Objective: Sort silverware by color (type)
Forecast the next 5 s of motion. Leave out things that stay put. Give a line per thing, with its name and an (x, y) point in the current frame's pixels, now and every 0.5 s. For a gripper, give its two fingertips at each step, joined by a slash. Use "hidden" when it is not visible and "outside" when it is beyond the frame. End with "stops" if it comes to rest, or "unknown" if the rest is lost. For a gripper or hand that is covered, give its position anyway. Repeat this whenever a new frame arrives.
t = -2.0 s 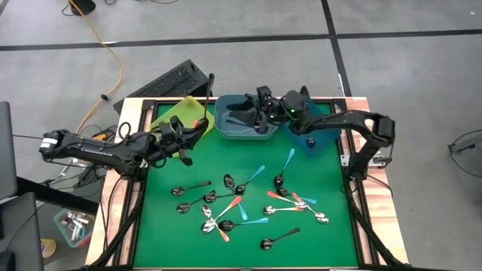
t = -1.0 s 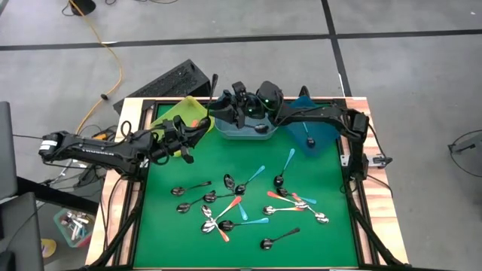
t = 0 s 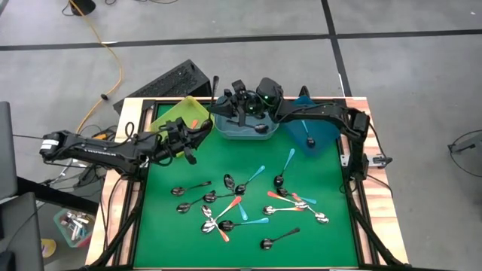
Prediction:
black spoon: (211, 103) (223, 96) (235, 88) (241, 97) (245, 107) (242, 115) (244, 120) stops
robot's left gripper: (210, 129)/(210, 129) (207, 125)/(209, 128) (202, 120)/(204, 122) (203, 118)/(205, 120) (195, 108)/(197, 110) stops
robot's right gripper: (209, 108)/(209, 108) (214, 96)/(214, 96) (233, 94)/(234, 94) (241, 107)/(241, 107) (247, 105)/(247, 105) (245, 116)/(245, 116) (247, 123)/(247, 122) (246, 119)/(246, 119) (248, 124)/(248, 123) (244, 122)/(245, 115) (255, 104)/(258, 97)

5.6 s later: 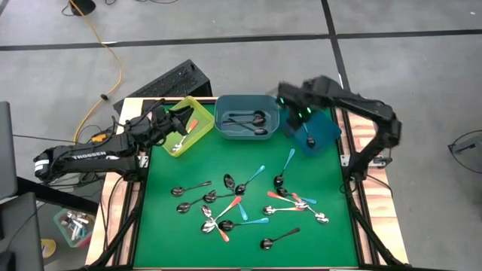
large blue-handled spoon: (284, 169) (284, 169) (284, 169) (284, 169) (283, 169) (283, 168) (281, 164) (290, 149) (303, 131) (310, 125) (313, 126)
robot's left gripper: (190, 107)/(193, 109) (193, 110)/(195, 111) (197, 118)/(198, 120) (197, 119)/(197, 121) (196, 117)/(197, 120) (196, 119)/(197, 121) (196, 118)/(197, 120) (194, 115)/(196, 117) (190, 110)/(193, 112) (187, 109)/(191, 111) (186, 108)/(189, 110)
robot's right gripper: (294, 125)/(300, 120) (304, 160)/(311, 159) (283, 170)/(290, 170) (280, 169)/(289, 169) (281, 170)/(286, 170) (283, 171)/(283, 171) (281, 166)/(282, 166) (284, 152)/(285, 152) (308, 128)/(309, 128) (314, 122)/(315, 122) (312, 125)/(312, 125)

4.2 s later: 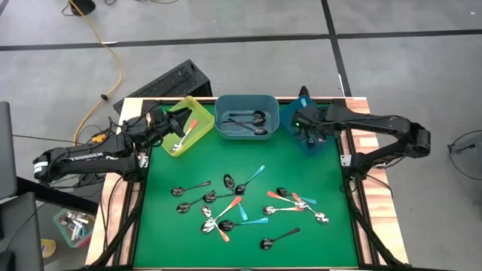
large blue-handled spoon: (307, 124) (311, 125) (314, 126) (314, 127) stops
robot's left gripper: (188, 108)/(191, 110) (187, 109)/(190, 110) (186, 108)/(189, 109) (184, 107)/(188, 108) (184, 107)/(188, 108) (186, 109)/(189, 110) (191, 113)/(193, 115) (193, 117)/(195, 119) (196, 122)/(198, 124) stops
robot's right gripper: (313, 123)/(313, 123) (315, 125)/(316, 125) (314, 125)/(315, 125) (311, 130)/(312, 130) (311, 130)/(314, 129) (305, 122)/(311, 119) (283, 119)/(288, 114) (271, 164)/(274, 157) (264, 190)/(267, 182) (274, 206)/(277, 199) (290, 205)/(292, 198)

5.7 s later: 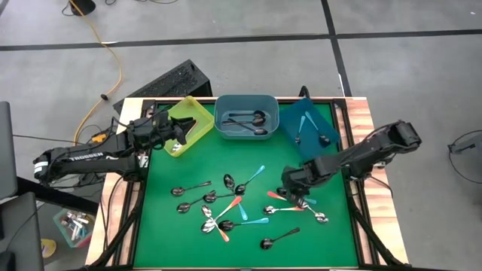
orange-handled silver spoon: (310, 209) (310, 209) (310, 208) (311, 208) (310, 208) (307, 210) (290, 199) (269, 183) (249, 168) (245, 165) (245, 165)
robot's right gripper: (291, 191)/(293, 185) (304, 209)/(308, 203) (312, 213)/(316, 207) (312, 213)/(316, 207) (314, 211)/(315, 208) (311, 215)/(311, 215) (294, 203)/(294, 203) (269, 172)/(269, 172) (258, 149)/(258, 149) (248, 167)/(249, 158) (245, 169)/(244, 161)

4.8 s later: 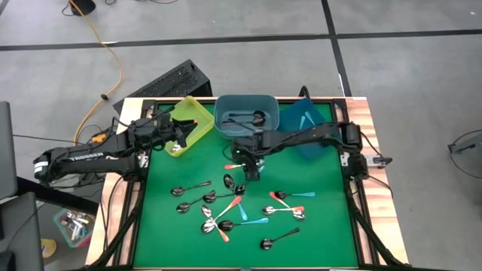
orange-handled silver spoon: (245, 165) (245, 165) (246, 163) (236, 165) (210, 144) (200, 127) (190, 111) (188, 117) (185, 126) (185, 124) (177, 130)
robot's left gripper: (194, 121)/(197, 124) (194, 122)/(196, 124) (193, 122)/(196, 124) (194, 121)/(196, 123) (181, 108)/(182, 110) (171, 103)/(171, 105) stops
robot's right gripper: (244, 169)/(243, 160) (250, 171)/(249, 163) (250, 168)/(250, 167) (241, 165)/(241, 165) (215, 148)/(215, 148) (199, 120)/(199, 120) (195, 103)/(195, 103) (185, 118)/(185, 118) (185, 127)/(185, 127) (186, 127)/(187, 126) (187, 126)/(188, 124)

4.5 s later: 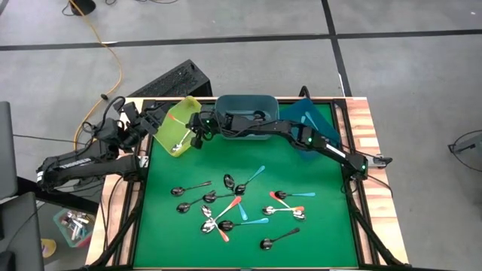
orange-handled silver spoon: (185, 124) (177, 130) (171, 124) stops
robot's left gripper: (170, 102)/(171, 103) (170, 102)/(171, 103) (171, 103)/(170, 104) (173, 106)/(173, 109) (176, 109)/(176, 112) (183, 123)/(182, 126) (186, 131)/(185, 134) (189, 134)/(188, 136) (197, 147)/(197, 149) (202, 153)/(202, 156) (201, 155)/(201, 158)
robot's right gripper: (186, 127)/(187, 126) (187, 126)/(188, 124) (186, 113)/(187, 110) (206, 91)/(208, 88) (241, 107)/(242, 104) (281, 133)/(283, 130) (294, 152)/(295, 148) (306, 164)/(308, 161) (299, 180)/(301, 175) (288, 188)/(291, 181) (277, 191)/(280, 182)

